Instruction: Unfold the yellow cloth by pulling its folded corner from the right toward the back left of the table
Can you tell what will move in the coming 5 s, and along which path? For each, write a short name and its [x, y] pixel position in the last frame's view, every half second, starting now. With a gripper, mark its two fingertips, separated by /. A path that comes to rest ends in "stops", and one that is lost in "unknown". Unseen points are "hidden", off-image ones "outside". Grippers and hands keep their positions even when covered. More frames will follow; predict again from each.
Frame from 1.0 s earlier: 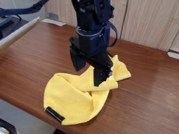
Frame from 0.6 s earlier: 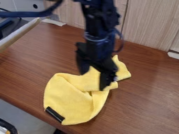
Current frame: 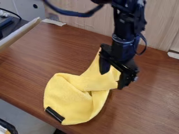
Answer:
yellow cloth: [84, 88] [84, 88] [84, 88] [83, 88] [81, 87] [77, 82] [73, 81] [67, 81] [66, 81] stops
black robot gripper: [103, 74]/[120, 89] [112, 80]/[126, 93] [114, 86]/[120, 93] [110, 85]/[113, 89] [100, 64]/[103, 67] [73, 43]/[77, 45] [49, 49]/[53, 50] [33, 57]/[37, 58] [27, 60]/[38, 61] [26, 55]/[42, 59] [22, 44]/[42, 47]

